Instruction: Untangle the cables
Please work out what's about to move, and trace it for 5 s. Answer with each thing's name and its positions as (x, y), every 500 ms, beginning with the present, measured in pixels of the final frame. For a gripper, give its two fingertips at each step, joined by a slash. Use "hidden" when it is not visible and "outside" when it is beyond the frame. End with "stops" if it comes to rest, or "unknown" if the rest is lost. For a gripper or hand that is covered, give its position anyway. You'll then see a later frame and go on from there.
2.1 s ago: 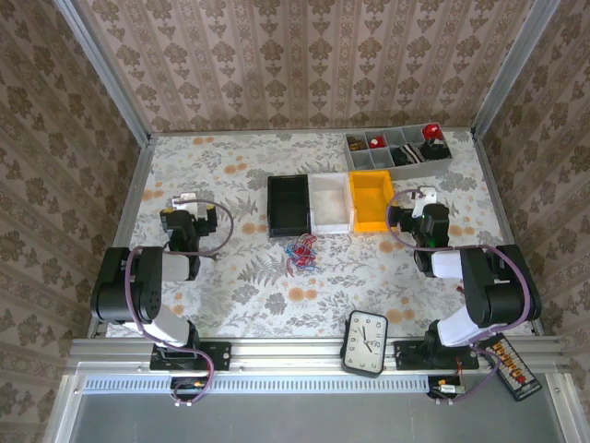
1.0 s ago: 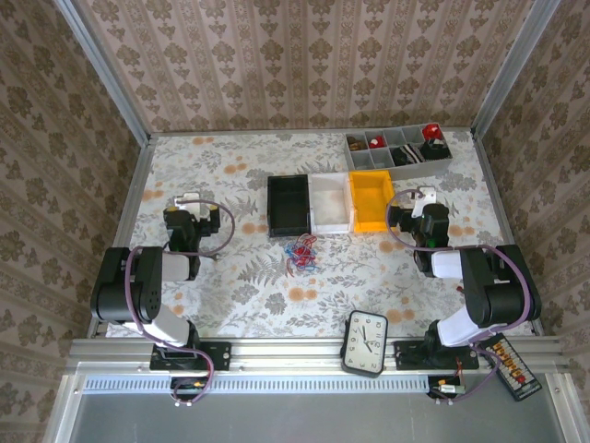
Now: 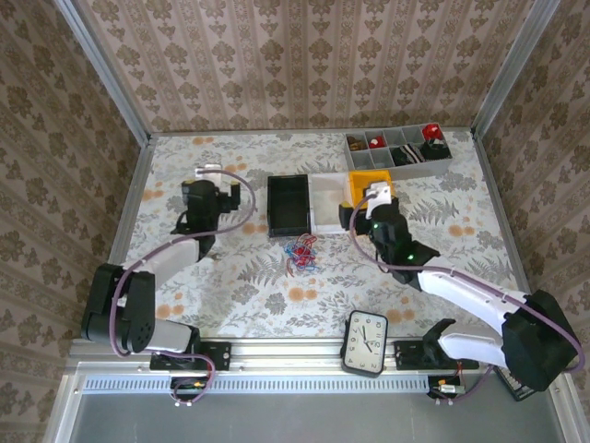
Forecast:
blue cable: (301, 256) (301, 256) (301, 256) (302, 256) (305, 257) (319, 258) (325, 258) (325, 260) (325, 262) (331, 264) (348, 265)
blue cable: (299, 254) (299, 254) (299, 254) (300, 254) (302, 256) (310, 255) (317, 257) (317, 259) (319, 262) (325, 264) (338, 262)
red cable: (301, 253) (301, 253) (301, 254) (302, 254) (304, 253) (319, 254) (325, 255) (328, 258) (329, 260) (321, 260) (312, 259)
red cable: (302, 251) (302, 251) (302, 252) (302, 252) (305, 251) (318, 251) (323, 252) (325, 253) (327, 257) (319, 258) (309, 257)
robot's left gripper: (196, 182)/(230, 183) (240, 199)/(273, 202) (253, 239)/(282, 249) (265, 247)/(291, 258) (274, 238)/(296, 247) (279, 238)/(292, 243) (284, 233)/(303, 243) (303, 229)/(322, 241) (312, 240)/(326, 250) (319, 249)/(319, 249) (298, 250)/(298, 250)
robot's right gripper: (347, 202)/(378, 197) (313, 217)/(345, 205) (300, 233)/(319, 221) (303, 247)/(318, 238) (316, 243)/(316, 243) (344, 228)/(344, 228) (355, 229)/(355, 229) (351, 238)/(351, 238) (352, 237)/(352, 237) (357, 237)/(357, 237) (412, 235)/(412, 236)

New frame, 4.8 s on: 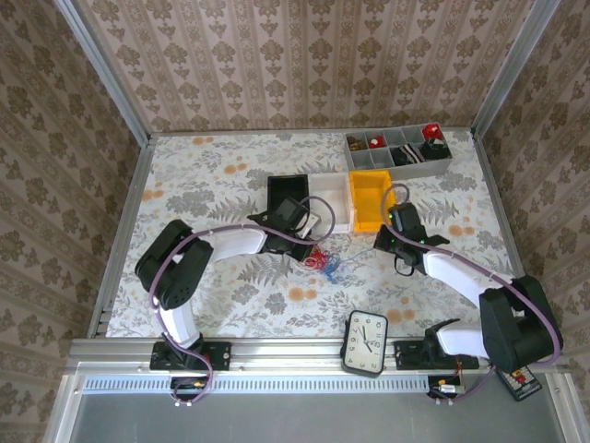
blue cable: (336, 265) (367, 266) (367, 266) (366, 266) (367, 265) (372, 263) (377, 260) (381, 258) (383, 257) (375, 254) (362, 246)
blue cable: (329, 266) (352, 256) (351, 256) (352, 256) (354, 256) (358, 256) (361, 256) (365, 256) (364, 258) (344, 255) (307, 239)
red cable: (315, 259) (307, 259) stops
red cable: (313, 258) (303, 257) stops
robot's left gripper: (307, 250)/(307, 250) (293, 249)/(293, 250) (290, 249)/(291, 249) (289, 231)/(307, 241) (320, 232)/(336, 247) (337, 237)/(351, 256) (346, 233)/(361, 255) (361, 235)/(373, 257) (365, 258)/(369, 267) (339, 254)/(340, 254) (295, 236)/(295, 236)
robot's right gripper: (384, 236)/(384, 236) (414, 239)/(415, 239) (379, 241)/(398, 246) (363, 255)/(375, 255) (372, 257)/(372, 257) (383, 236)/(383, 236) (384, 239)/(384, 239) (388, 232)/(388, 232) (392, 231)/(393, 231) (412, 239)/(412, 239) (453, 248)/(453, 248)

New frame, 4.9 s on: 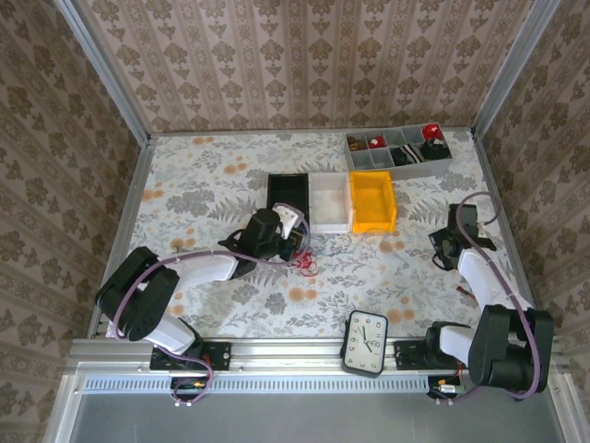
blue cable: (364, 246) (354, 246) (351, 250) (350, 253) (354, 251) (363, 246) (373, 252) (379, 256) (378, 244) (375, 228) (376, 224)
blue cable: (306, 239) (312, 240) (321, 245) (321, 245) (316, 240) (309, 232) (325, 241) (334, 246) (327, 229) (317, 206) (306, 199)
red cable: (305, 263) (303, 261) (304, 265) (306, 266) (305, 266) (304, 263) (304, 263) (304, 263) (301, 246) (298, 226) (291, 220)
red cable: (301, 260) (300, 258) (301, 262) (302, 263) (302, 261) (301, 258) (301, 257) (301, 258) (298, 242) (295, 222) (288, 217)
robot's left gripper: (300, 236)/(300, 236) (298, 231)/(298, 231) (317, 237)/(317, 237) (316, 239)/(316, 239) (309, 235)/(309, 235) (296, 225)/(296, 225) (283, 215)/(287, 215) (306, 221)/(317, 227) (322, 244)/(333, 262) (325, 240)/(325, 240) (283, 192)/(283, 193)
robot's right gripper: (443, 246)/(443, 247) (446, 242)/(446, 242) (361, 242)/(382, 253) (353, 239)/(369, 244) (386, 247)/(386, 247) (429, 253)/(430, 253) (449, 255)/(450, 255) (453, 256)/(453, 256) (453, 256)/(453, 256) (453, 255)/(453, 256) (464, 261)/(464, 261)

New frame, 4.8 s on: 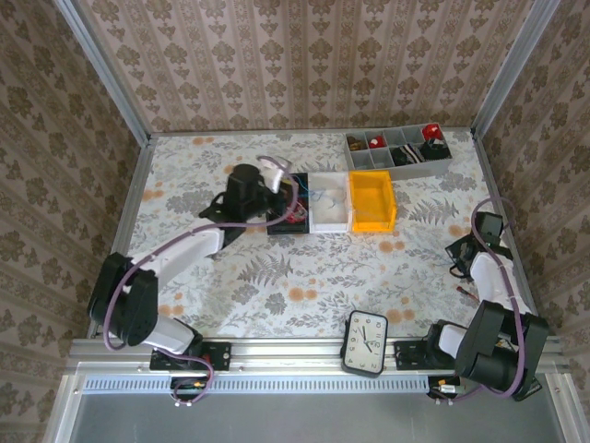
blue cable: (373, 218) (380, 233) (388, 248) (389, 239) (381, 196) (382, 173) (392, 179) (390, 179) (382, 176) (373, 191) (372, 203)
blue cable: (312, 193) (297, 208) (283, 223) (281, 235) (297, 240) (306, 243) stops
red cable: (296, 213) (283, 230) (270, 247) (268, 258) (282, 260) (291, 262) stops
red cable: (293, 210) (280, 227) (267, 244) (265, 255) (280, 257) (289, 259) stops
robot's left gripper: (297, 187)/(297, 187) (279, 210)/(279, 210) (240, 221)/(240, 221) (287, 238)/(287, 238) (297, 241)/(298, 241) stops
robot's right gripper: (461, 259)/(461, 259) (468, 261)/(468, 261) (483, 269)/(483, 269) (451, 184)/(451, 184) (440, 108)/(440, 109) (419, 120)/(420, 120) (430, 126)/(430, 126) (437, 119)/(438, 120) (415, 114)/(416, 114) (385, 163)/(385, 163) (370, 191)/(371, 191)

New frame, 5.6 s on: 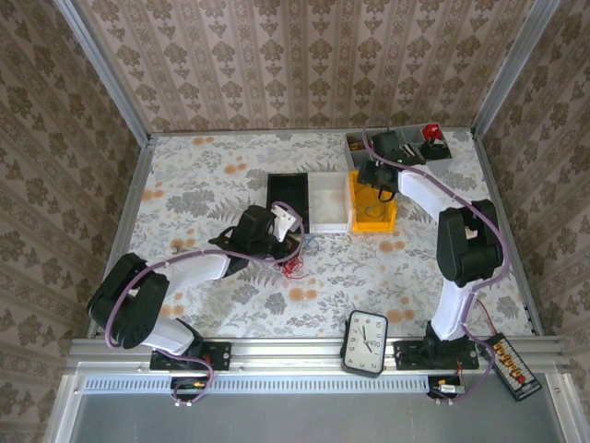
blue cable: (309, 246) (318, 247) (318, 247) (323, 247) (346, 244) (369, 228) (382, 208) (385, 201) stops
red cable: (292, 267) (299, 268) (299, 266) (300, 262) (302, 254) (303, 247) (306, 245) (309, 246) stops
red cable: (289, 264) (296, 265) (297, 263) (298, 260) (298, 254) (298, 249) (302, 247) (304, 248) stops
black bin: (288, 203) (288, 203) (288, 203) (289, 204) (298, 207) stops
white bin: (329, 202) (329, 202) (329, 202) (331, 202) (339, 203) stops
yellow bin: (372, 201) (372, 201) (372, 201) (374, 201) (381, 198) stops
robot's left gripper: (301, 245)/(301, 245) (310, 244)/(314, 248) (283, 238)/(300, 252) (279, 255)/(295, 267) (289, 264)/(291, 265) (284, 254)/(285, 254) (289, 253)/(289, 254) (294, 256)/(294, 256) (296, 256)/(303, 262) (299, 259)/(301, 260) (301, 258)/(302, 259)
robot's right gripper: (365, 176)/(384, 181) (344, 212)/(362, 213) (321, 244)/(340, 241) (310, 246)/(328, 243) (330, 245)/(331, 245) (388, 246)/(389, 246) (397, 194)/(397, 194) (385, 184)/(403, 194) (320, 247)/(338, 245) (317, 247)/(329, 245) (319, 248)/(327, 247)

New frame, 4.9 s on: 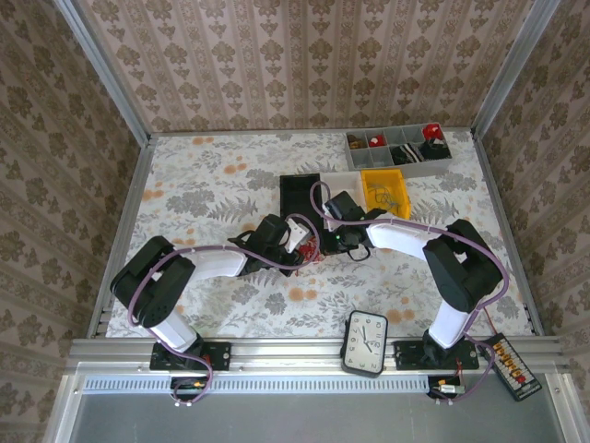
red cable: (311, 250) (317, 249) (323, 248) (351, 250) (398, 246) (462, 242) (447, 209) (404, 164) (353, 190) (338, 197) (337, 202)
robot's right gripper: (321, 247)/(324, 247) (319, 249)/(329, 248) (334, 251)/(334, 251) (401, 249)/(402, 249) (433, 245)/(433, 245) (487, 245)/(487, 245) (475, 203)/(475, 204) (425, 155)/(425, 155) (376, 169)/(376, 169) (350, 179)/(350, 179) (339, 187)/(347, 187)

